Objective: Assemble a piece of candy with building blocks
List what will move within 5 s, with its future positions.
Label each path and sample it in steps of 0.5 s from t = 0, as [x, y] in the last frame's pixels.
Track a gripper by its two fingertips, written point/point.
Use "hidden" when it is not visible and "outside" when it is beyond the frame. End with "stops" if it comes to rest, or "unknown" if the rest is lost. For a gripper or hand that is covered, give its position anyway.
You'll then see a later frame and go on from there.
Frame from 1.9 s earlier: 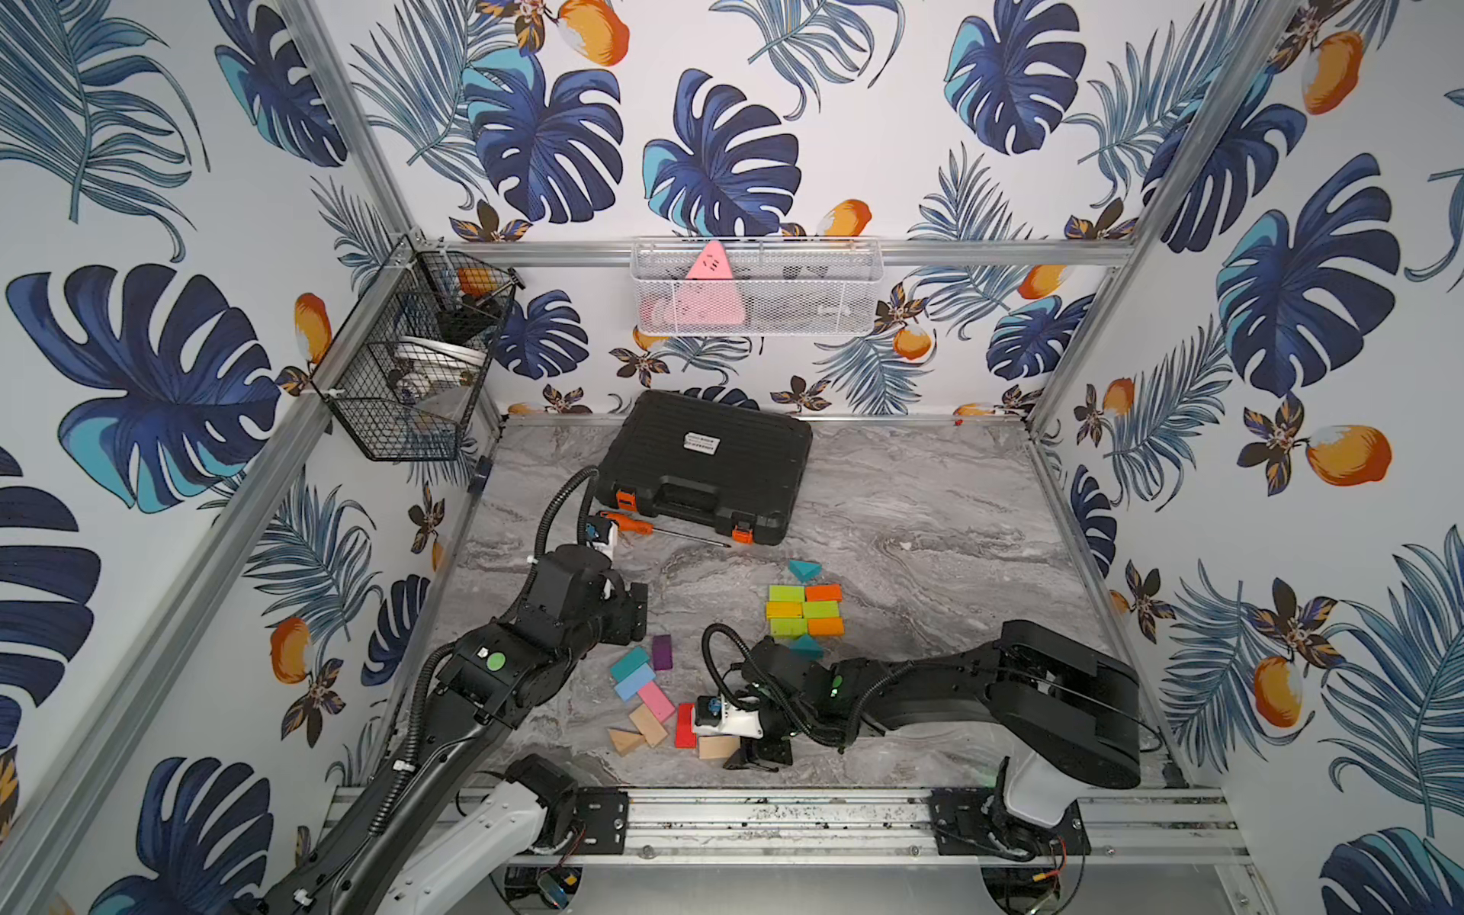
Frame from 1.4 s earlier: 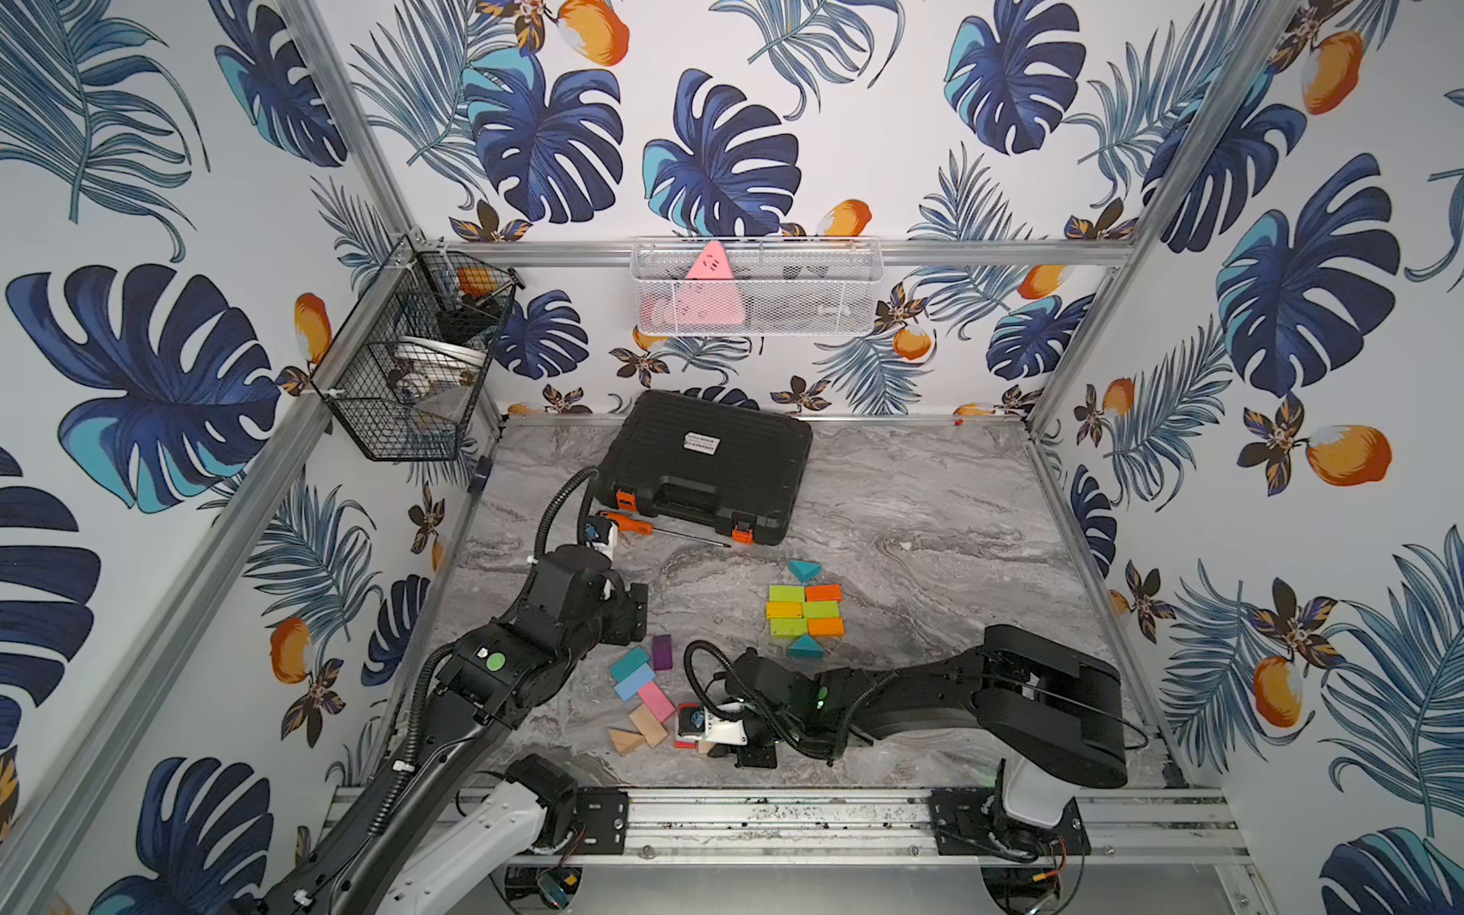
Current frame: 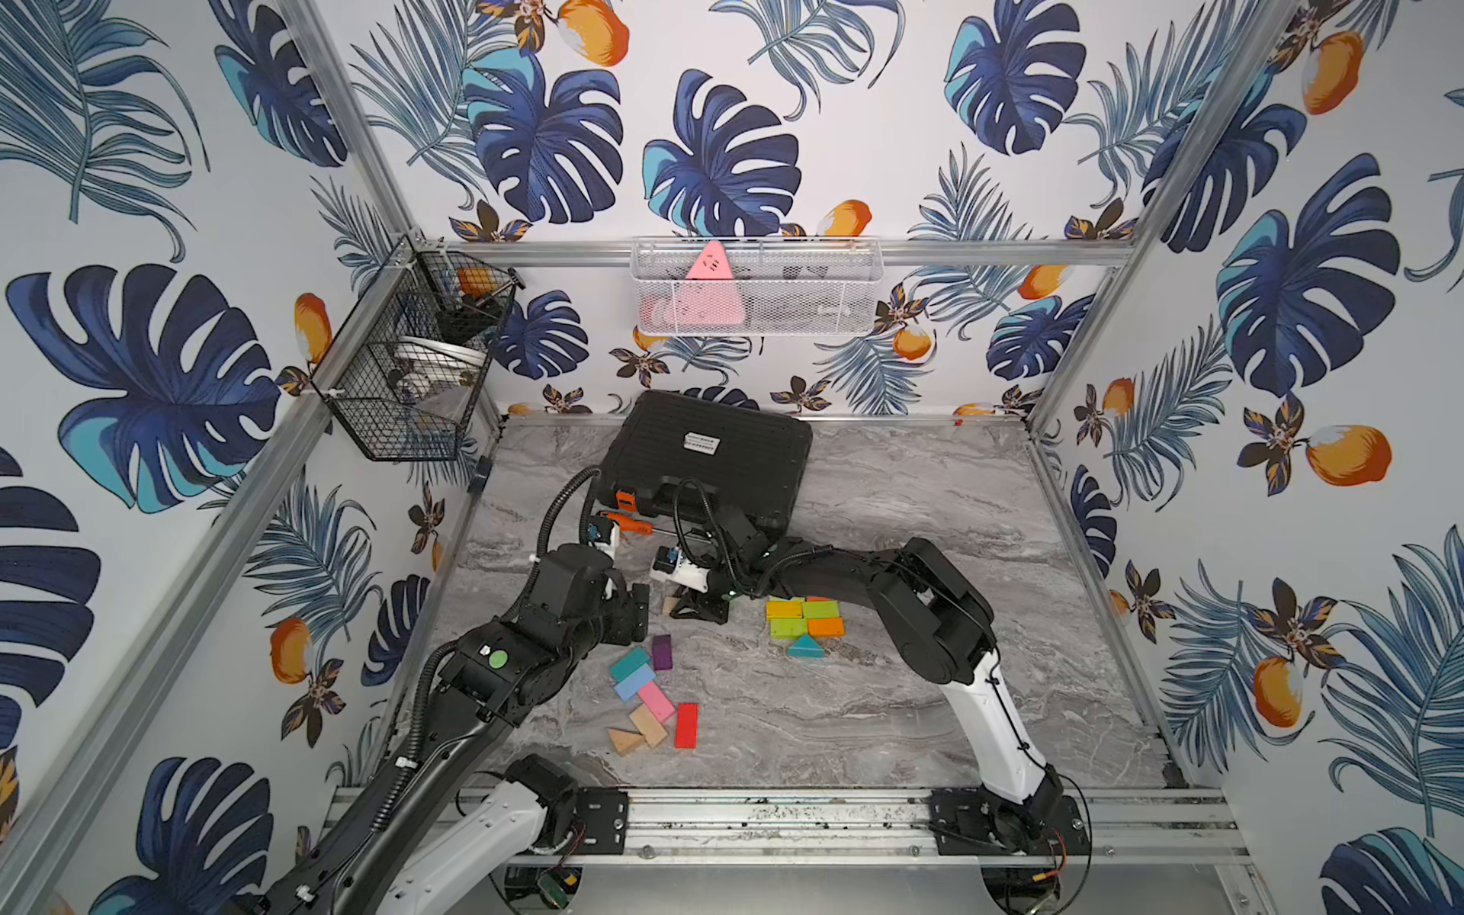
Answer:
red rectangular block: [686, 725] [686, 725] [686, 725] [686, 725] [686, 725] [686, 725] hidden hidden hidden hidden [713, 604]
robot's left gripper: [594, 586]/[647, 592] [596, 587]/[649, 593] [627, 602]/[675, 607] [667, 666]/[706, 668] [669, 701]/[708, 709] [674, 718]/[710, 728] [693, 716]/[710, 720] [698, 600]/[714, 607] [714, 573]/[723, 588] [734, 594]/[736, 610] [728, 600]/[729, 614]
robot's right gripper: [672, 613]/[675, 600] [666, 611]/[669, 593] [694, 551]/[705, 525] [843, 532]/[873, 526] [839, 540]/[868, 537] [838, 542]/[866, 539] [839, 542]/[867, 539] [848, 545]/[877, 541] [850, 554]/[879, 551] [844, 563]/[871, 560] [838, 565]/[865, 561]

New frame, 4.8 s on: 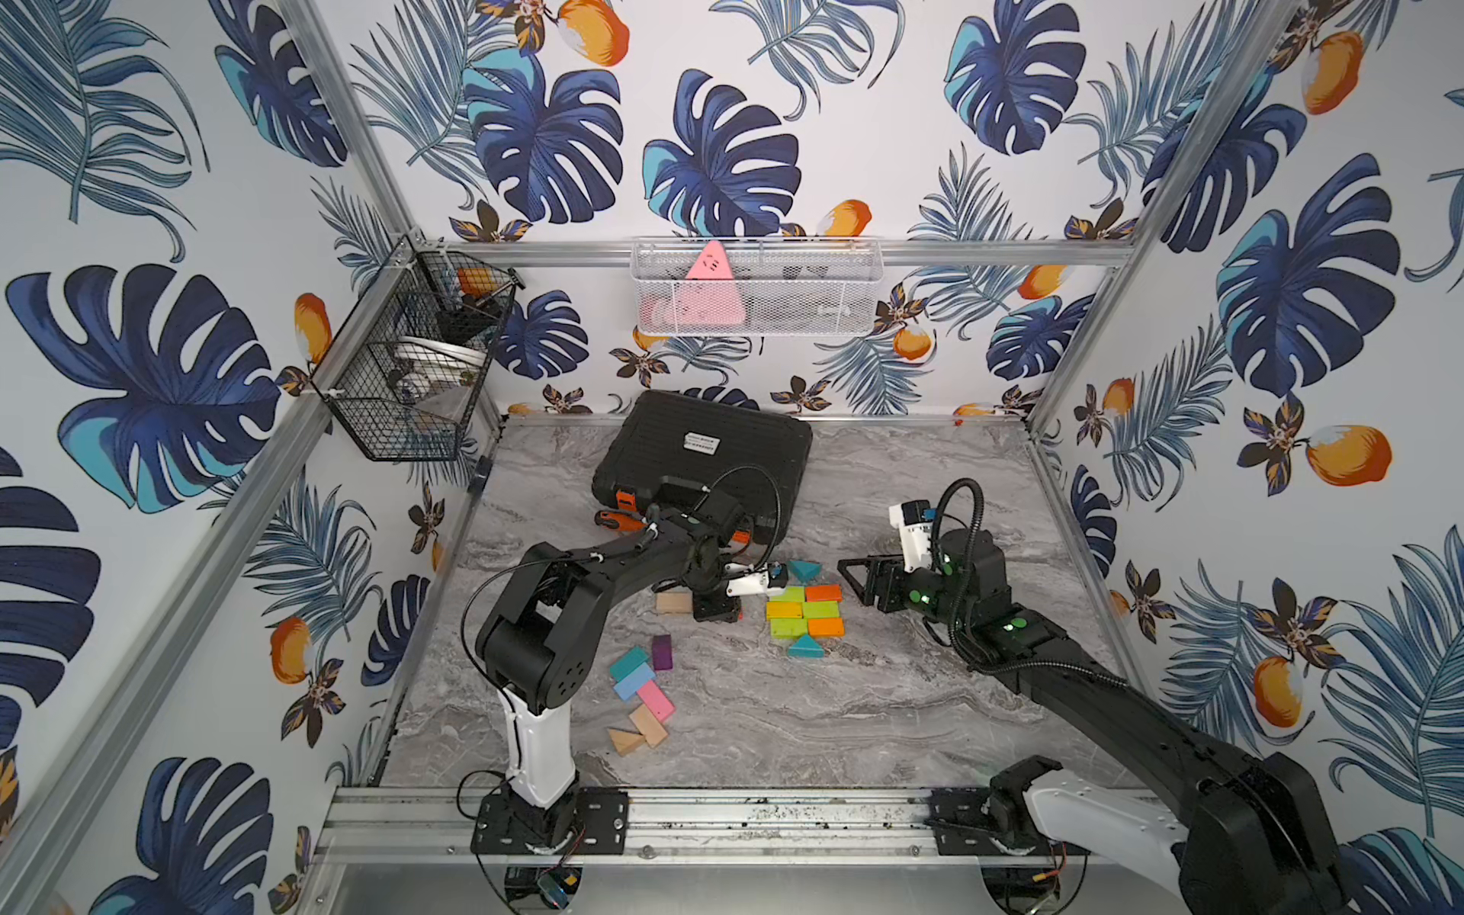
robot's left gripper: [732, 602]/[733, 617] [721, 603]/[722, 618] [721, 597]/[722, 612] [720, 596]/[721, 611] [716, 595]/[717, 609] [716, 595]/[717, 610] [707, 557]/[714, 610] [626, 476]/[684, 506] [547, 561]/[617, 559] [535, 578]/[605, 574] [538, 577]/[607, 573]
robot's right gripper: [840, 565]/[867, 561] [836, 565]/[863, 562] [833, 568]/[859, 564] [831, 569]/[858, 565] [824, 575]/[851, 568] [822, 576]/[849, 568] [823, 578]/[852, 569] [835, 557]/[868, 549] [724, 647]/[753, 639] [640, 693]/[669, 681] [637, 694]/[660, 682]

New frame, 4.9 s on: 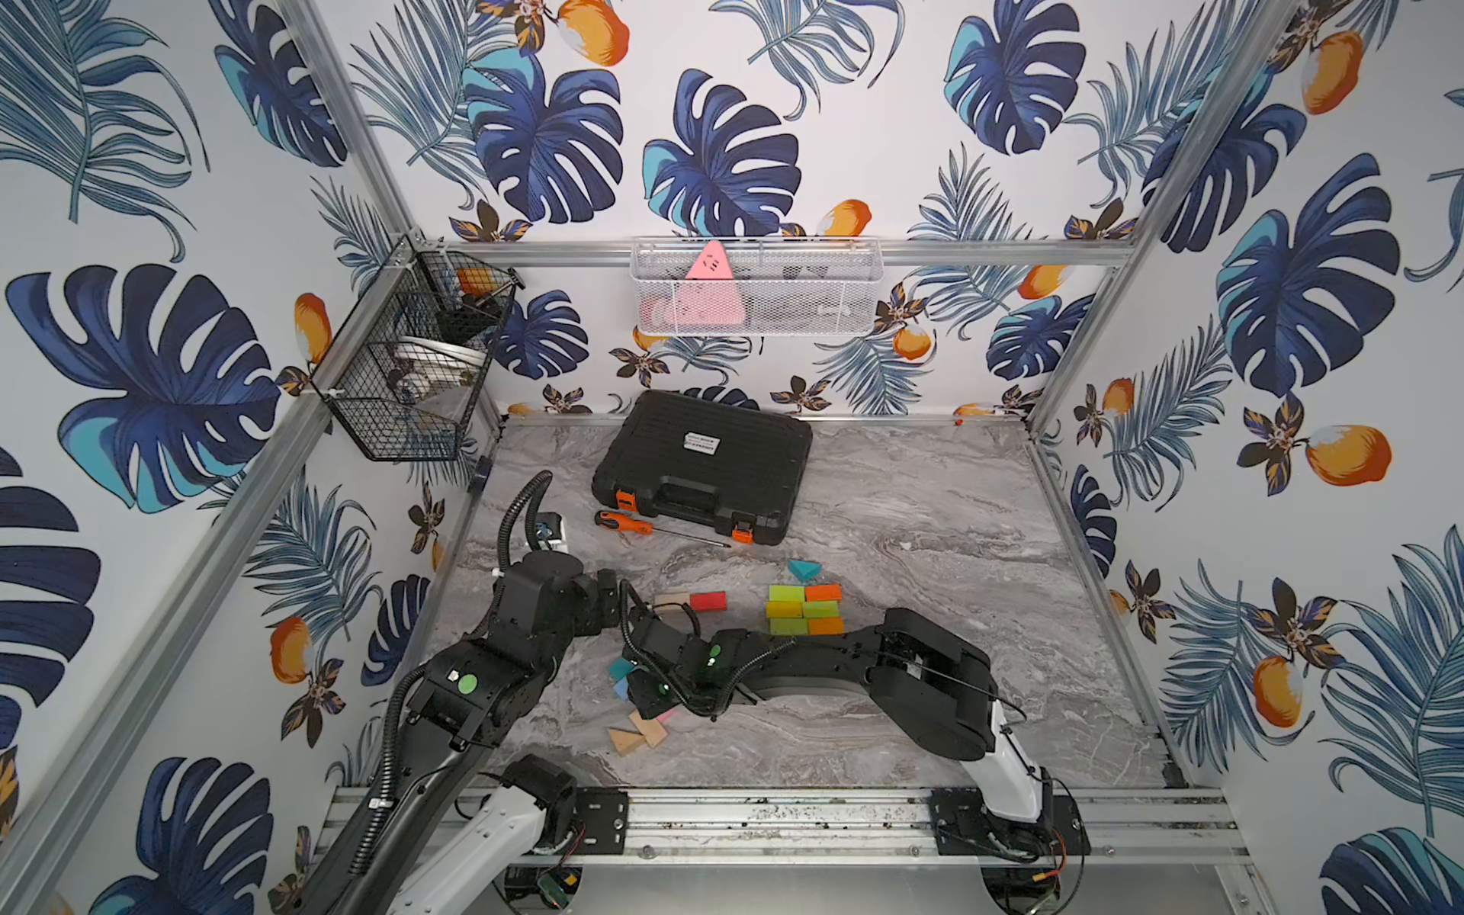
pink rectangular block: hidden hidden hidden [707, 654] [679, 651] [665, 649] [673, 643] stops
purple rectangular block: hidden hidden [661, 652] [661, 652] [647, 645] [635, 639] stops
robot's right gripper: [631, 695]/[657, 682] [654, 694]/[673, 680] [690, 705]/[706, 688] [705, 669]/[717, 656] [685, 669]/[693, 655] [658, 660]/[665, 646] [685, 656]/[691, 641] [676, 647]/[682, 632] [672, 644]/[677, 629] stops

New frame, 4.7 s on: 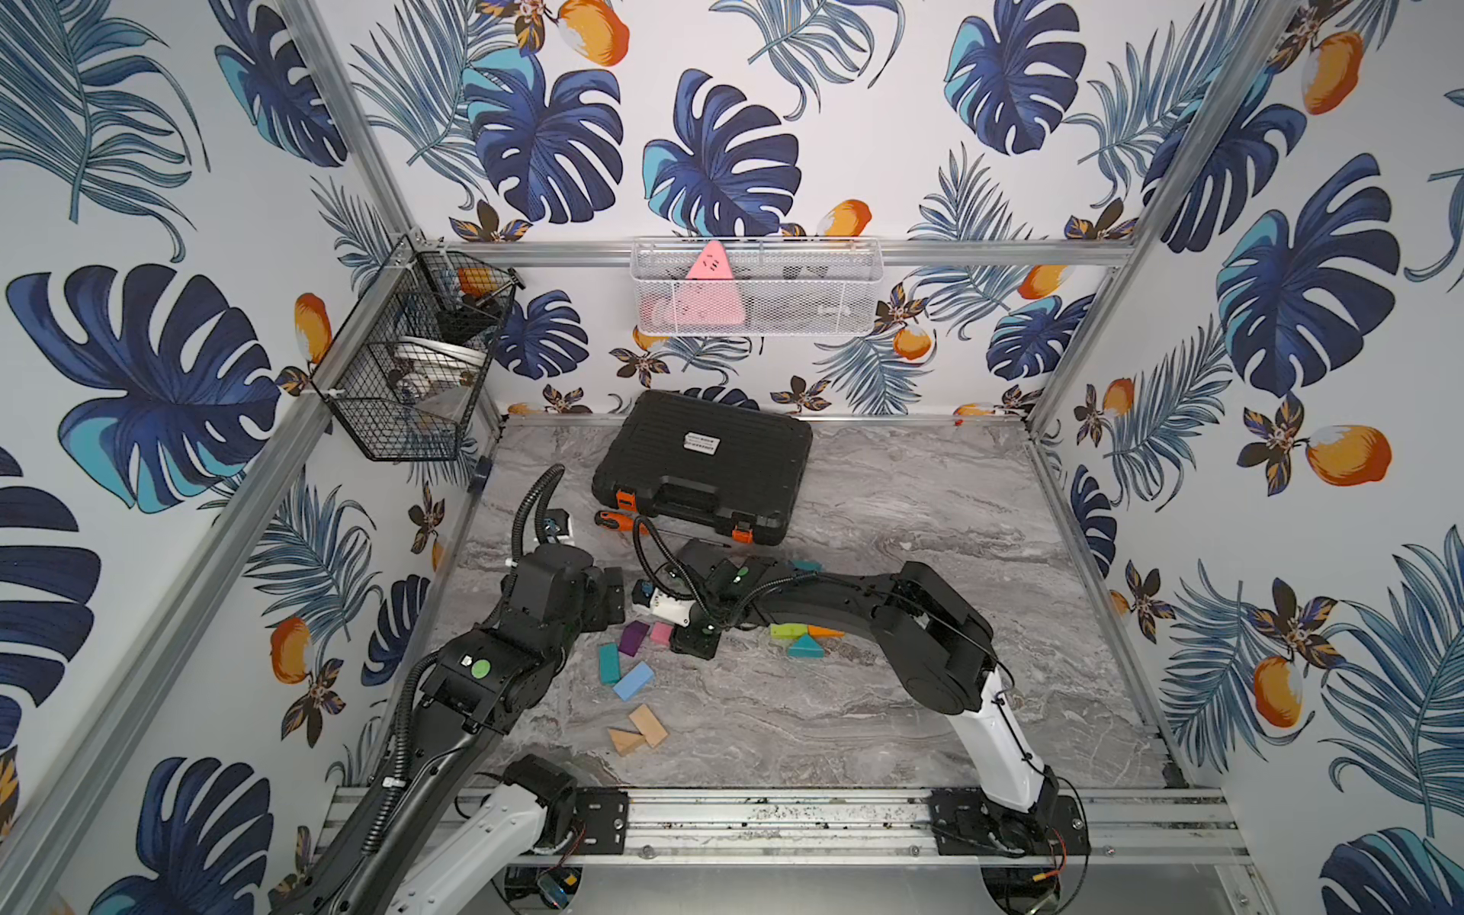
robot's left gripper: [542, 577]/[612, 573] [545, 589]/[613, 580] [572, 654]/[632, 631] [596, 689]/[648, 659] [602, 693]/[654, 664] [606, 697]/[657, 670] [620, 690]/[657, 671] [641, 654]/[680, 640] [690, 636]/[728, 640] [700, 630]/[737, 638] [695, 623]/[735, 631]
robot's right gripper: [674, 648]/[681, 628] [676, 638]/[687, 612] [736, 642]/[758, 610] [746, 627]/[771, 600] [744, 627]/[769, 599] [742, 631]/[766, 603] [742, 631]/[766, 603] [784, 606]/[813, 586] [815, 581]/[848, 570] stops

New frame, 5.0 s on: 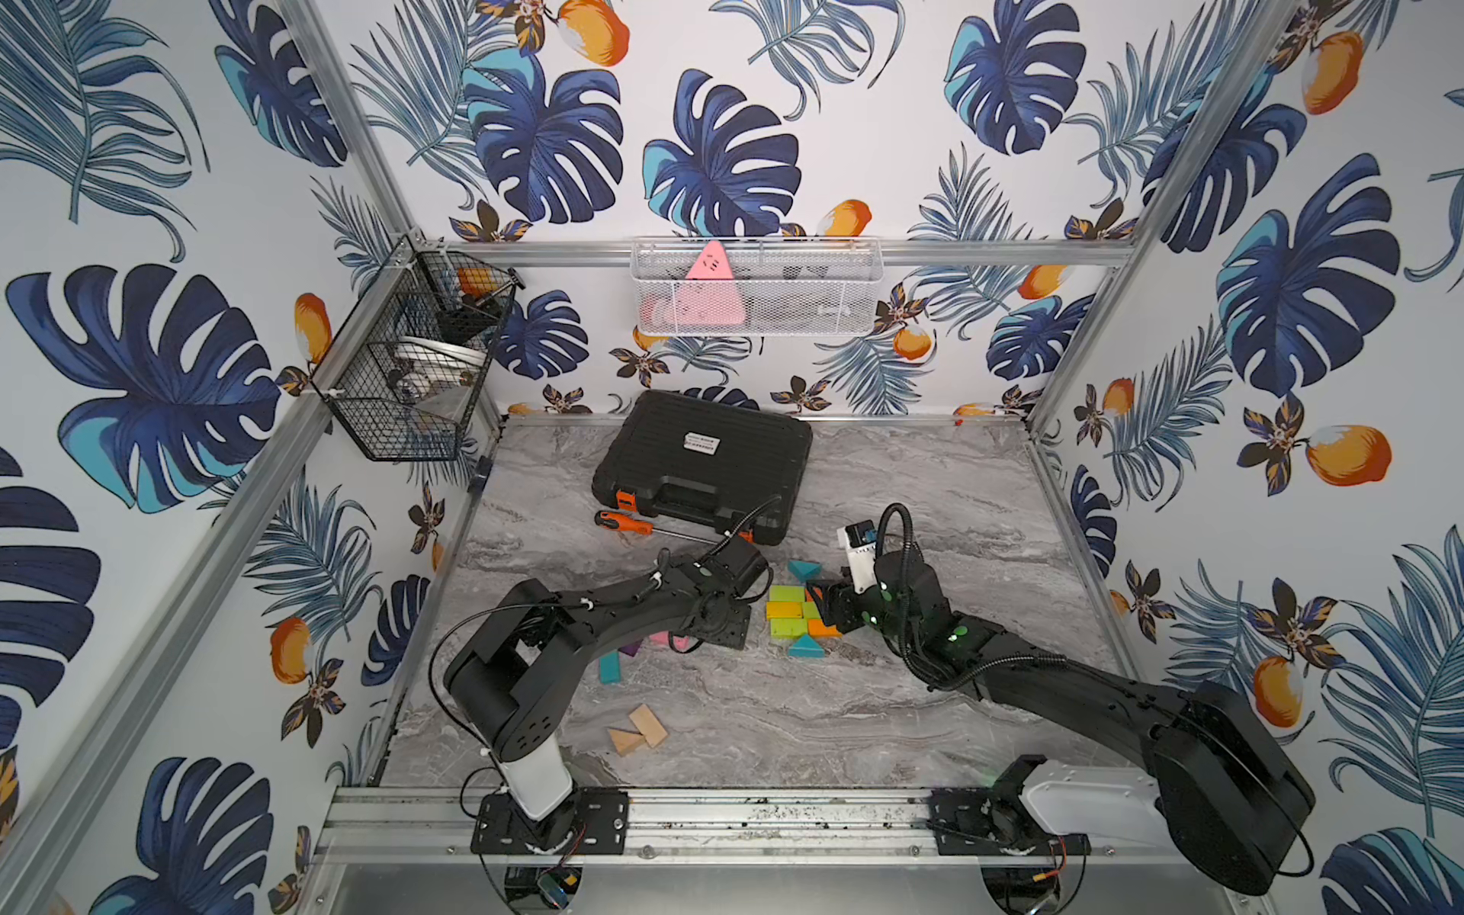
tan rectangular block: [647, 723] [647, 723] [647, 723] [647, 723] [647, 723] [650, 718] [656, 693] [661, 670] stops
robot's left gripper: [695, 623]/[735, 631] [683, 595]/[730, 603] [585, 586]/[641, 588] [562, 587]/[622, 587] [555, 587]/[616, 585] [554, 587]/[616, 585] [556, 588]/[617, 586] [556, 588]/[617, 587] [559, 588]/[620, 587] [565, 589]/[625, 589] [573, 601]/[636, 597]
robot's right gripper: [809, 583]/[843, 571] [805, 578]/[838, 564] [708, 702]/[730, 668] [671, 750]/[694, 708] [648, 751]/[668, 709] [653, 729]/[663, 712] [671, 692]/[680, 677] [661, 677]/[669, 662] [661, 670]/[670, 655] [668, 676]/[679, 654] [702, 676]/[717, 647]

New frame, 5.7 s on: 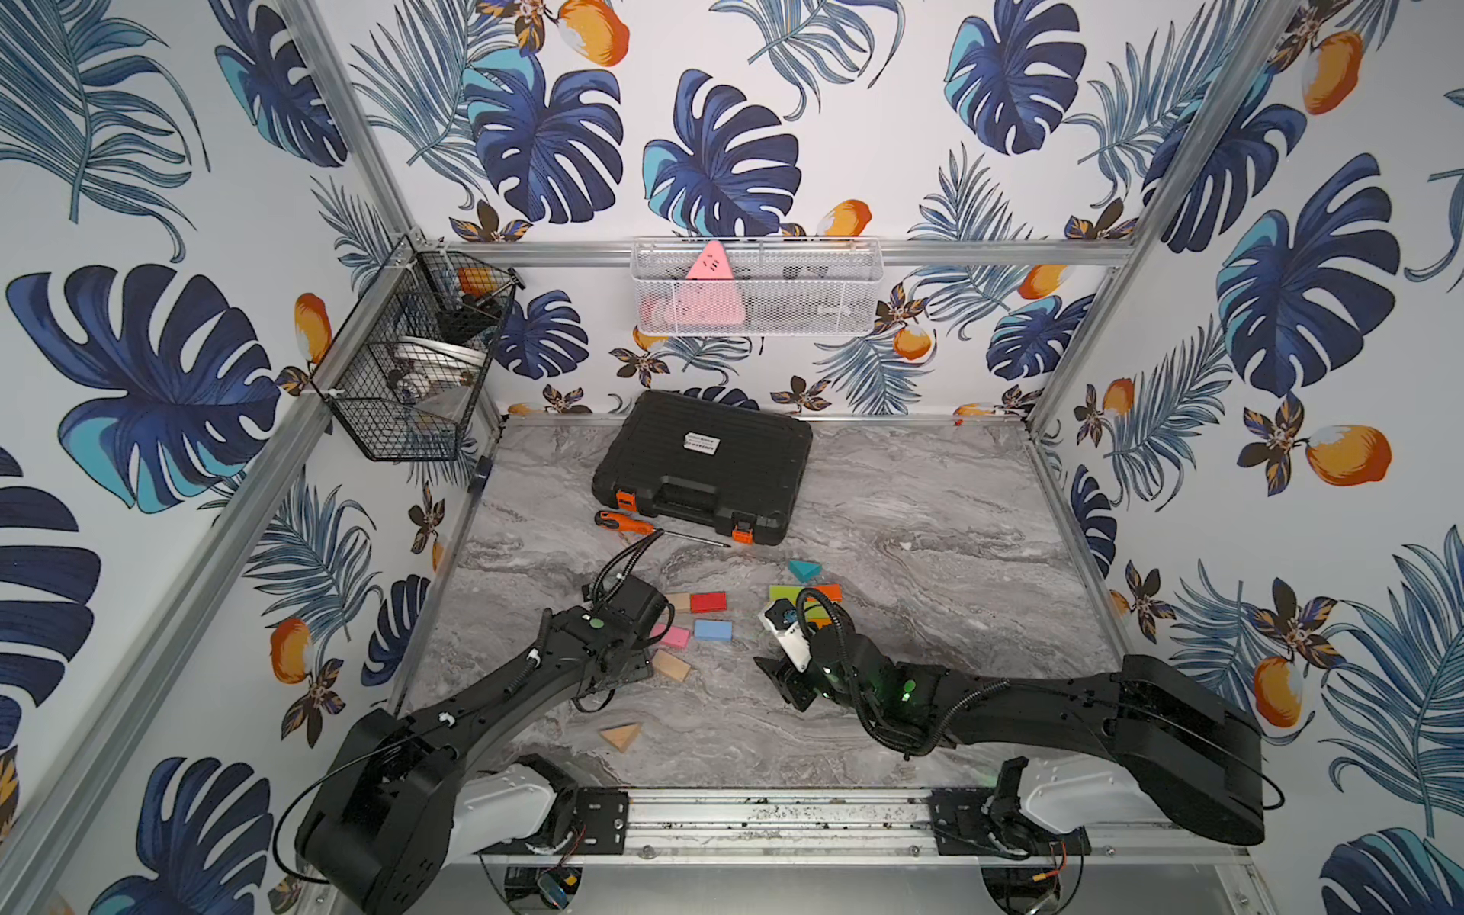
robot's left gripper: [586, 675]/[632, 662] [589, 676]/[626, 662] [596, 666]/[617, 657] [595, 664]/[612, 656] [662, 658]/[679, 649] [703, 677]/[719, 667] [707, 685]/[727, 673] [707, 672]/[745, 652] [632, 596]/[693, 594] [580, 600]/[645, 609] [568, 599]/[635, 606]
robot's right gripper: [757, 659]/[779, 635] [759, 653]/[782, 630] [761, 652]/[783, 632] [769, 649]/[791, 629] [802, 619]/[827, 605] [813, 612]/[840, 601] [813, 613]/[840, 602] [809, 614]/[839, 601] [742, 665]/[768, 640] [712, 701]/[738, 674] [714, 692]/[726, 678]

